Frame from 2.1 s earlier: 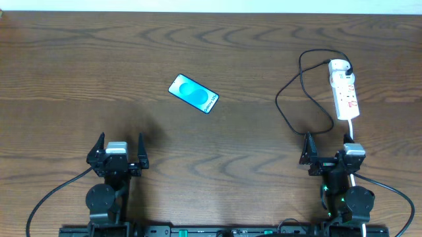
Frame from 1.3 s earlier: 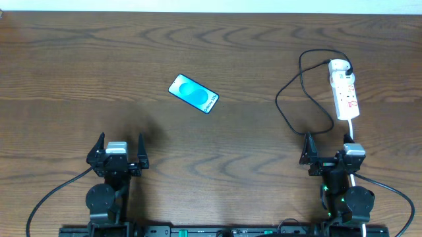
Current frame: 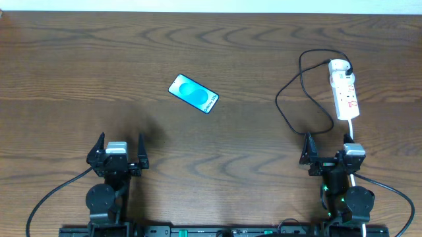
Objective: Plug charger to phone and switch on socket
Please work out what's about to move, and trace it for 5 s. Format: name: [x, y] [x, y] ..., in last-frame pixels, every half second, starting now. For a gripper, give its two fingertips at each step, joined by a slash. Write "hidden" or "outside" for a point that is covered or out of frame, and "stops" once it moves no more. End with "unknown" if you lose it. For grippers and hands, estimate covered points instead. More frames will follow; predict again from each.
robot's left gripper: [104, 134]/[139, 135] [104, 134]/[139, 135] [104, 134]/[139, 135] [104, 134]/[139, 135] [104, 134]/[139, 135] [104, 134]/[139, 135] [104, 134]/[139, 134] [108, 121]/[147, 129] [110, 77]/[144, 80] [131, 84]/[158, 87] [147, 73]/[170, 65]

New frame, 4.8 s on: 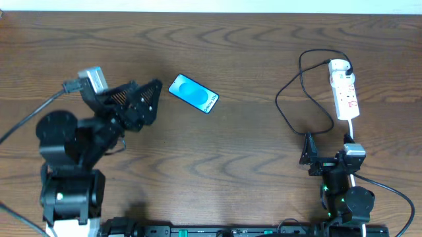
blue-screen smartphone: [193, 93] [193, 93] [193, 93] [193, 93] [193, 93] [193, 93] [193, 94] [193, 94] [193, 94] [194, 92] [210, 97]
robot's left gripper: [135, 77]/[158, 76] [161, 58]/[192, 42] [172, 68]/[194, 45] [180, 91]/[198, 70] [182, 95]/[200, 76] [183, 98]/[201, 77] [186, 104]/[204, 84] [187, 105]/[204, 85] [189, 104]/[202, 87] [186, 103]/[203, 89] [204, 107]/[221, 93]

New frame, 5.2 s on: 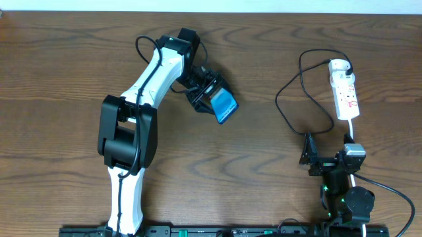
blue-screen smartphone: [221, 102] [231, 103] [235, 103] [235, 103] [235, 103] [235, 103] [235, 103] [235, 103] hidden hidden hidden
robot's left gripper: [218, 111]/[234, 94] [230, 109]/[244, 89] stops
robot's right gripper: [309, 134]/[344, 135] [309, 134]/[344, 135] [309, 134]/[344, 135] [294, 138]/[301, 141] [299, 144]/[313, 156] [297, 118]/[316, 133] [241, 115]/[272, 126] [227, 104]/[255, 113] [228, 100]/[246, 109] [229, 101]/[242, 109] [231, 99]/[241, 105]

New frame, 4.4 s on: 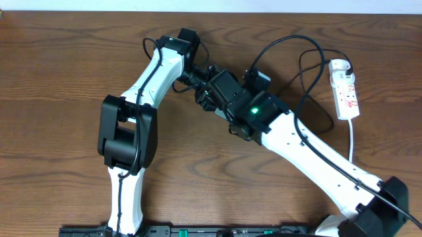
blue-screen smartphone: hidden hidden hidden hidden hidden [301, 97] [239, 99] [219, 100] [231, 95] [217, 101] [202, 112]
robot's left gripper: [230, 109]/[244, 89] [230, 109]/[244, 89] [230, 109]/[244, 89] [230, 109]/[244, 89] [226, 104]/[238, 84] [160, 76]/[162, 48] [77, 135]/[116, 126] [51, 227]/[72, 192] [165, 113]/[161, 95] [201, 111]/[199, 95] [198, 106]/[197, 97]
robot's right gripper: [230, 100]/[244, 108] [231, 99]/[241, 105] [231, 102]/[240, 106] [233, 104]/[236, 105] [242, 102]/[242, 102] [322, 112]/[322, 112] [230, 100]/[230, 100] [224, 106]/[224, 106] [237, 98]/[237, 98] [212, 108]/[212, 108] [202, 117]/[202, 117]

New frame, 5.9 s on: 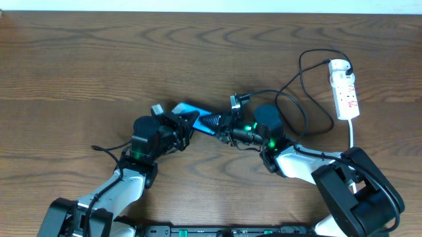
blue-screen smartphone: [196, 119] [198, 129] [205, 114] [211, 117] [211, 118] [211, 119] [212, 120] [212, 120] [212, 119] [209, 109] [206, 98]
black charger cable: [307, 92] [307, 92] [307, 92] [307, 92] [305, 99] [303, 104] [302, 107] [302, 108] [303, 110] [308, 118] [312, 125]
robot's left gripper: [198, 113]/[198, 112] [196, 124]/[196, 123] [204, 109]/[204, 108] [211, 112]/[211, 111] [211, 114]/[211, 113] [211, 114]/[211, 113] [212, 115]/[212, 114] [212, 115]/[212, 114] [214, 117]/[214, 116] [212, 91]/[212, 91] [209, 89]/[209, 88]
robot's right gripper: [199, 117]/[201, 122] [244, 98]/[248, 101] [300, 91]/[313, 98] [281, 92]/[299, 99] [279, 90]/[279, 90] [255, 139]/[262, 137] [240, 104]/[269, 102] [247, 93]/[261, 96] [246, 100]/[246, 100] [252, 136]/[252, 136] [274, 149]/[274, 149]

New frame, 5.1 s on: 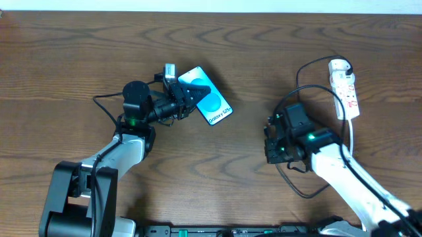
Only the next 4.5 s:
blue-screen smartphone: [206, 96] [206, 99] [206, 100] [203, 100] [196, 97] [196, 97] [196, 90] [206, 95] stops
black charger cable: [313, 127] [312, 128] [311, 129] [311, 129] [311, 130] [307, 130] [295, 130] [291, 130] stops
robot's left gripper: [209, 89]/[209, 88] [209, 93]/[209, 92] [209, 93]/[209, 92] [205, 93]/[205, 92] [200, 90]/[200, 90] [200, 91]/[200, 90] [200, 83]/[200, 83] [210, 88]/[210, 88] stops
robot's right gripper: [269, 152]/[270, 152] [249, 148]/[276, 148] [246, 144]/[275, 144] [243, 143]/[271, 144] [251, 154]/[270, 154] [250, 152]/[250, 152] [239, 152]/[239, 152] [231, 152]/[231, 152] [230, 151]/[230, 151] [229, 149]/[229, 149]

